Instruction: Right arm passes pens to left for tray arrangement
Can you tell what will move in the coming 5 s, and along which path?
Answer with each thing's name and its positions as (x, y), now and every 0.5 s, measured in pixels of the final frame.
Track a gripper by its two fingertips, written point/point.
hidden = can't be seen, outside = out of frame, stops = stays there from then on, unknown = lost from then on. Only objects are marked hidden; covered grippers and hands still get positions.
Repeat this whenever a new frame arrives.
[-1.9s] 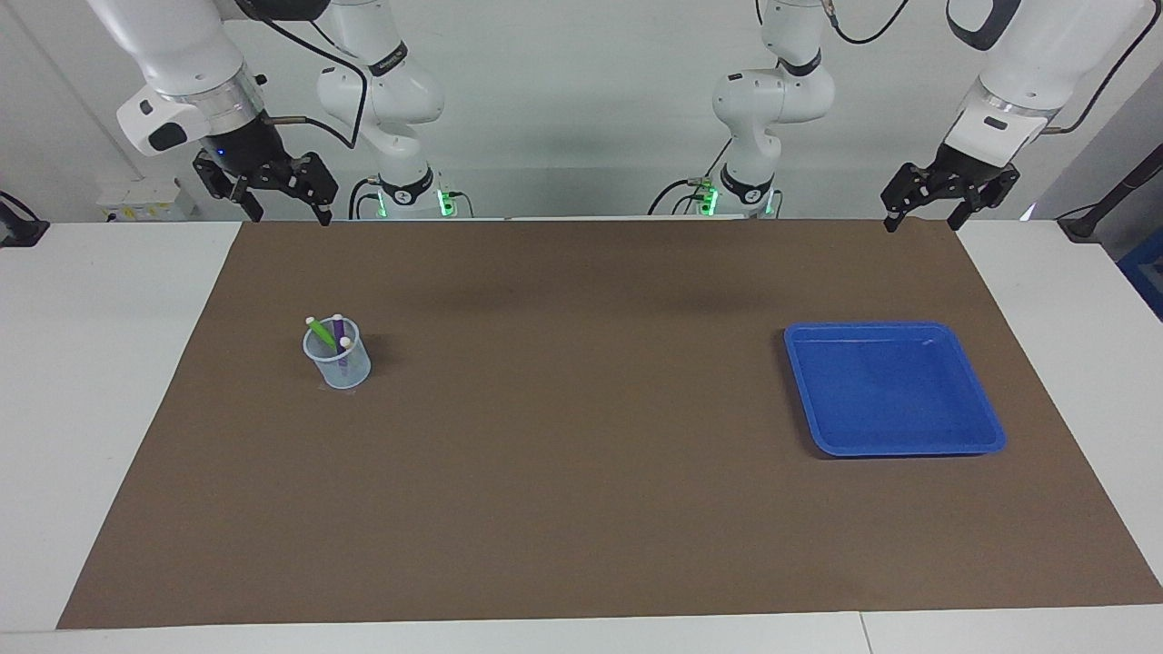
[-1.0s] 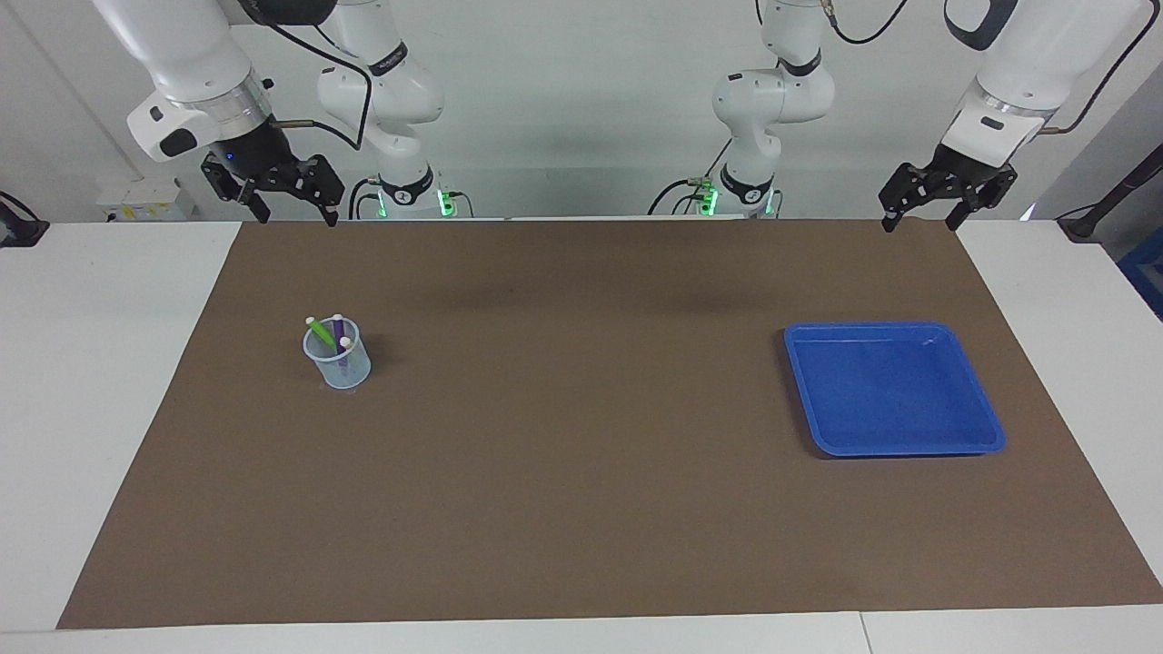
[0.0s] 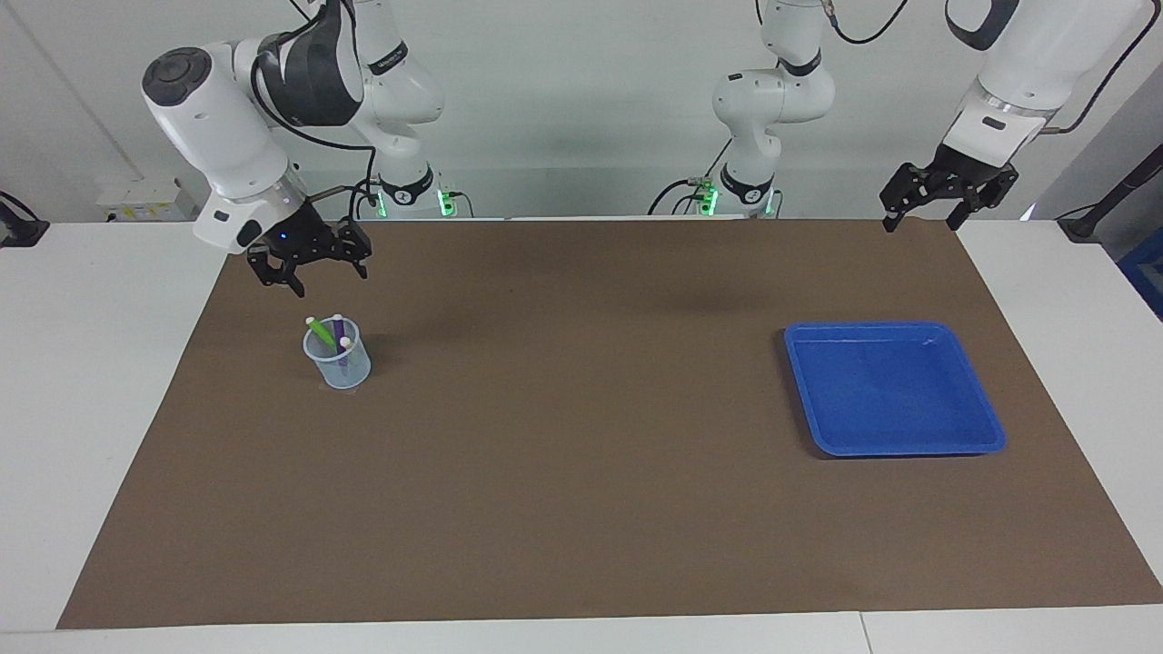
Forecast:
yellow pen: (343, 362) (343, 362) (343, 362) (343, 362) (343, 362) (343, 362) (343, 362) (342, 347) (352, 294) (465, 251) (582, 245)
robot's left gripper: (892, 226)/(951, 224) (865, 223)/(913, 217) (834, 221)/(848, 199) (842, 231)/(829, 200) (834, 220)/(814, 188) (783, 213)/(773, 181) (750, 211)/(746, 180) (770, 221)/(755, 185) (752, 223)/(735, 188) (737, 217)/(721, 182) (700, 228)/(681, 191)
robot's right gripper: (307, 295)/(364, 277) (330, 330)/(364, 309) (331, 346)/(356, 330) (336, 351)/(362, 337) (340, 351)/(361, 340) (343, 353)/(359, 344) (347, 354)/(357, 349) (334, 345)/(345, 340) (329, 292)/(341, 287) (458, 250)/(469, 247) (568, 248)/(578, 247)

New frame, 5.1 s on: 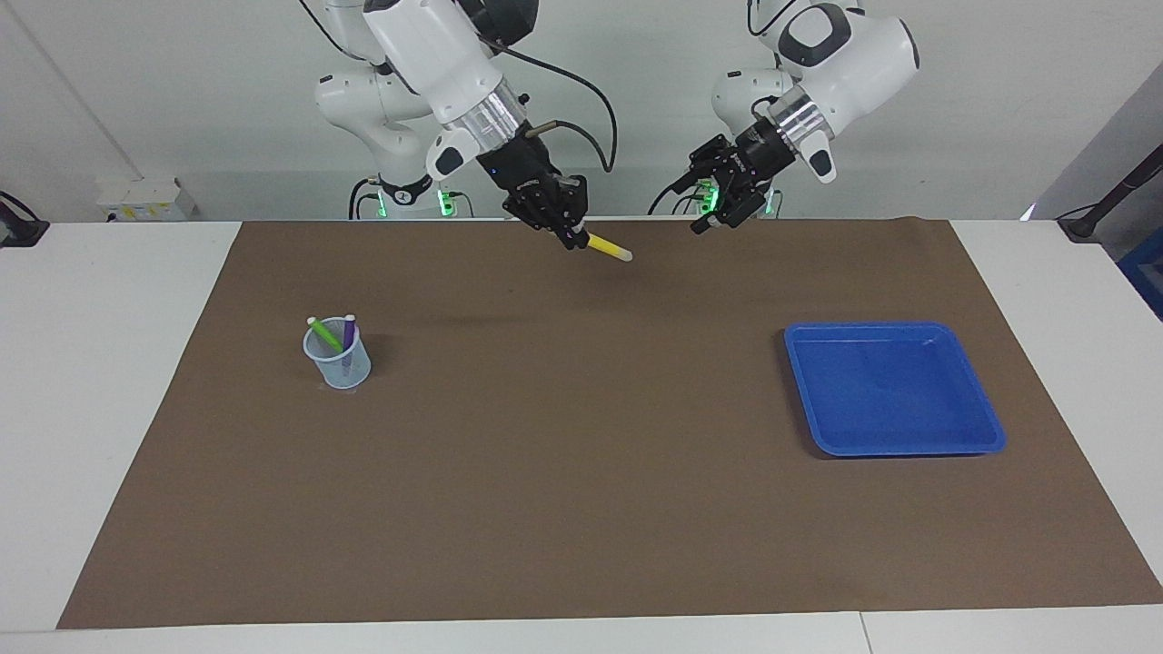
yellow pen: (603, 245) (629, 232) stops
robot's left gripper: (691, 229)/(671, 192) (660, 232)/(638, 198) (650, 234)/(627, 201) (649, 240)/(623, 209) (647, 240)/(622, 210) (640, 240)/(618, 213) (637, 240)/(616, 215) (636, 241)/(619, 219) (636, 239)/(630, 230) stops
robot's right gripper: (579, 245)/(588, 244) (604, 232)/(613, 230) stops

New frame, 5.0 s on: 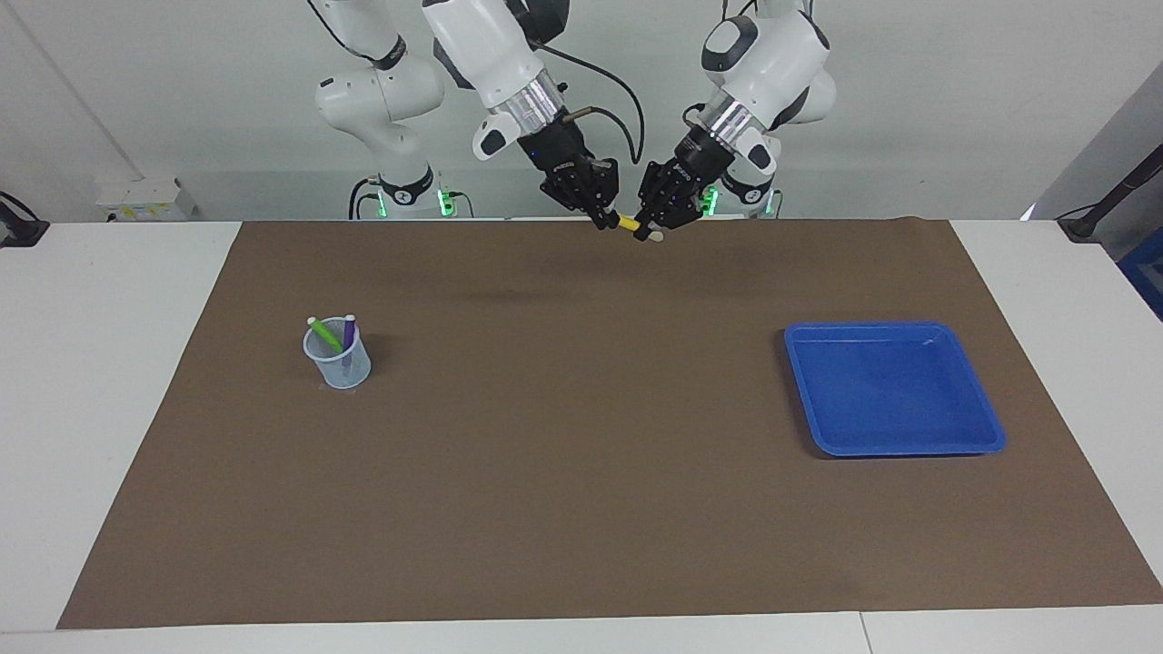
yellow pen: (634, 227) (628, 221) (657, 216) (744, 211) (816, 221) (839, 265) (845, 318) (842, 348) (832, 368) (833, 376) (831, 379)
purple pen: (347, 347) (347, 347) (347, 347) (347, 347) (347, 347) (347, 347) (347, 347) (347, 347) (345, 349) (342, 346) (326, 323)
robot's left gripper: (636, 237)/(631, 231) (629, 233)/(625, 227) (662, 231)/(663, 225) (748, 224)/(755, 222) (811, 231)/(820, 232) (836, 277)/(845, 277) (839, 326)/(848, 327) (829, 368)/(838, 368) (827, 382)/(835, 382) (831, 391)/(840, 390) (817, 390)/(849, 389)
robot's right gripper: (608, 227)/(617, 226) (582, 228)/(622, 223) (505, 258)/(554, 249) (394, 290)/(452, 274) (334, 304)/(386, 290) (327, 315)/(361, 312) (345, 328)/(366, 330) (342, 330)/(359, 331) (342, 329)/(353, 330) (338, 328)/(348, 328) (314, 307)/(325, 306)

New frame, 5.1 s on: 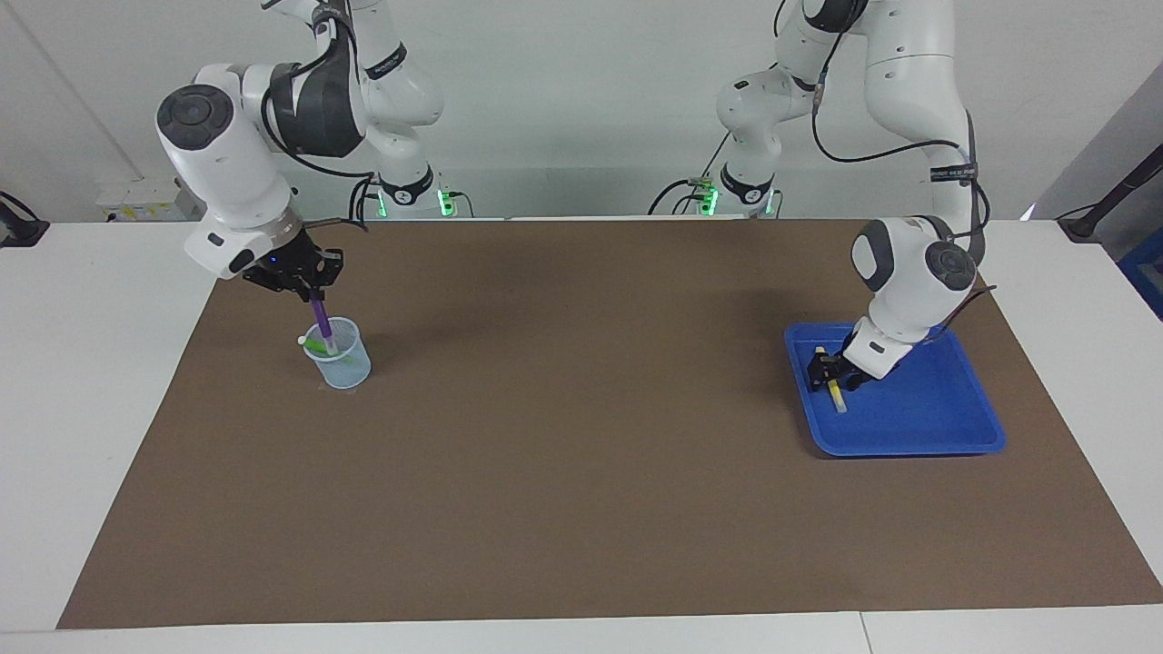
purple pen: (322, 318) (371, 299) (452, 281) (557, 270) (619, 259) (655, 243) stops
robot's left gripper: (816, 389)/(849, 388) (827, 372)/(865, 370) (831, 342)/(859, 328) (815, 305)/(817, 273) (768, 284)/(762, 247) (734, 274)/(724, 236) (691, 260)/(688, 229) (667, 253)/(665, 223) (653, 251)/(650, 224) stops
robot's right gripper: (310, 299)/(321, 298) (347, 267)/(358, 264) (429, 251)/(438, 247) (542, 240)/(552, 238) (610, 232)/(619, 230) (643, 211)/(653, 209) stops

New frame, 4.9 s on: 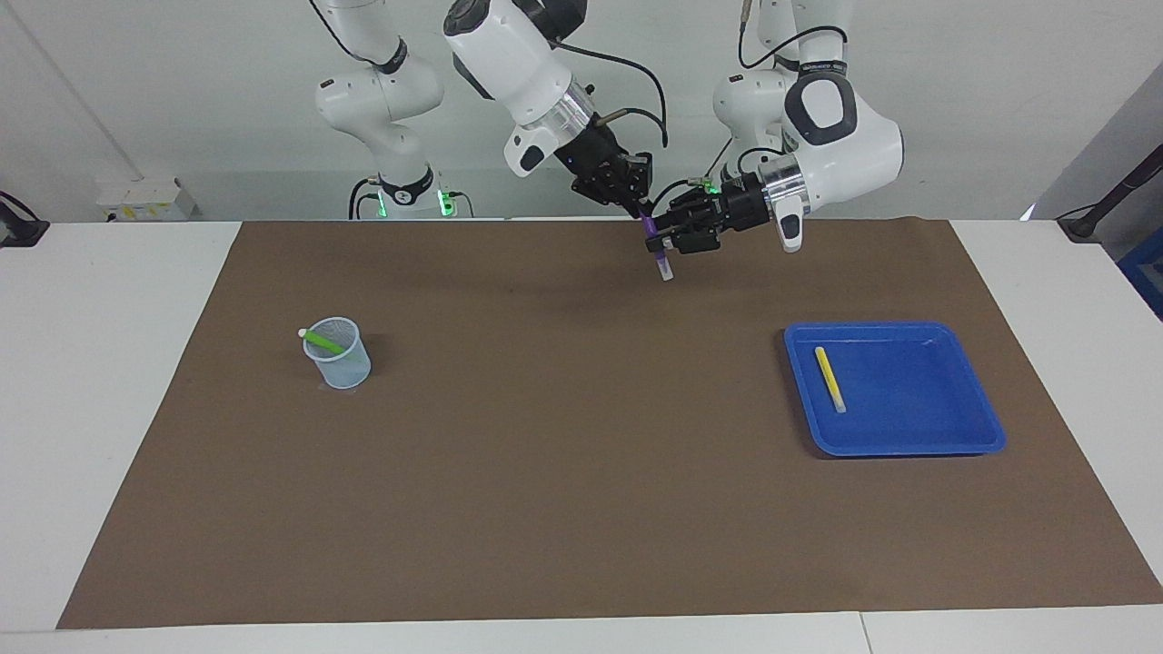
purple pen: (654, 243) (654, 243) (652, 240) (648, 236) (646, 230) (673, 225) (757, 237) (852, 260) (886, 299) (892, 338) (880, 365)
robot's left gripper: (648, 246)/(646, 229) (647, 243)/(646, 233) (642, 241)/(641, 235) (636, 238)/(635, 232) (637, 236)/(638, 230) (651, 217)/(657, 216) (743, 233)/(753, 233) (847, 256)/(857, 256) (882, 303)/(892, 303) (881, 339)/(890, 339) (870, 367)/(879, 366)
robot's right gripper: (642, 215)/(652, 213) (642, 215)/(651, 214) (636, 218)/(645, 216) (625, 220)/(650, 215) (545, 260)/(597, 245) (439, 296)/(494, 272) (365, 315)/(410, 278) (336, 331)/(361, 288) (309, 346)/(325, 303) (296, 350)/(309, 316) (302, 348)/(315, 320)

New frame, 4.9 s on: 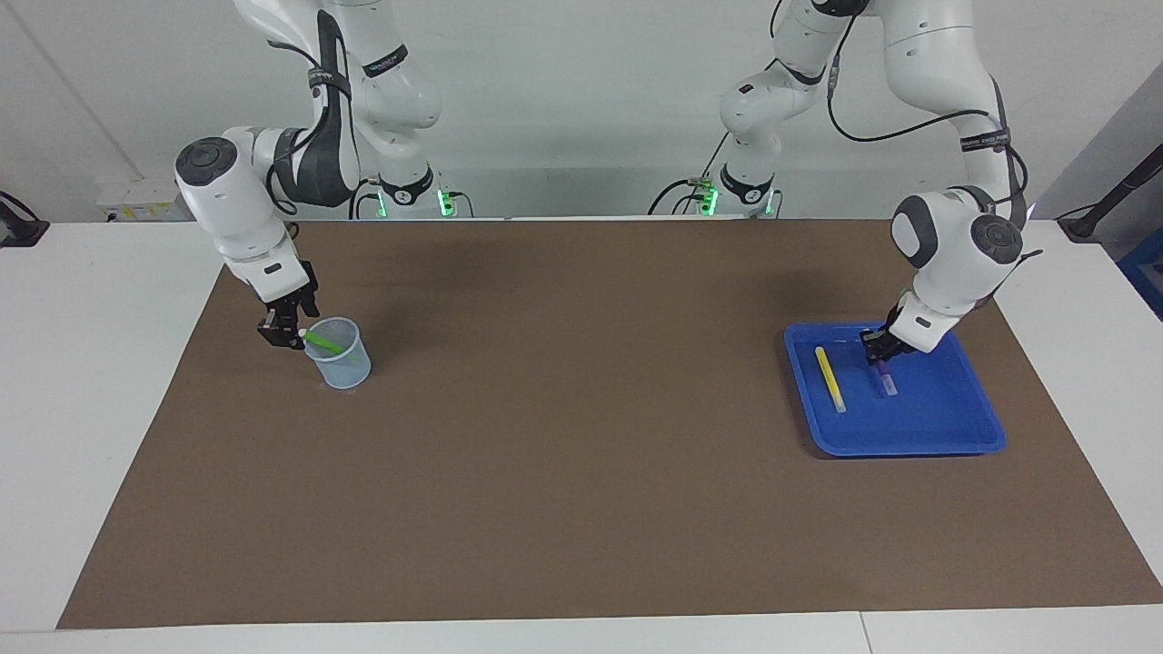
green pen: (331, 347) (331, 347) (332, 347) (333, 339) (333, 310) (408, 287) (514, 268) (610, 246) (639, 240) stops
robot's left gripper: (872, 361)/(881, 360) (870, 374)/(879, 373) (864, 376)/(888, 372) (865, 371)/(893, 367) (874, 349)/(908, 339) (856, 337)/(871, 310) (852, 319)/(838, 279) (770, 297)/(758, 250) (703, 279)/(696, 235) (652, 259)/(654, 220) (635, 258)/(637, 226)
robot's right gripper: (300, 348)/(313, 318) (303, 348)/(316, 322) (308, 343)/(315, 330) (311, 340)/(315, 333) (310, 307)/(315, 299) (381, 267)/(390, 259) (502, 246)/(511, 240) (598, 227)/(608, 223) (629, 219)/(638, 214) stops

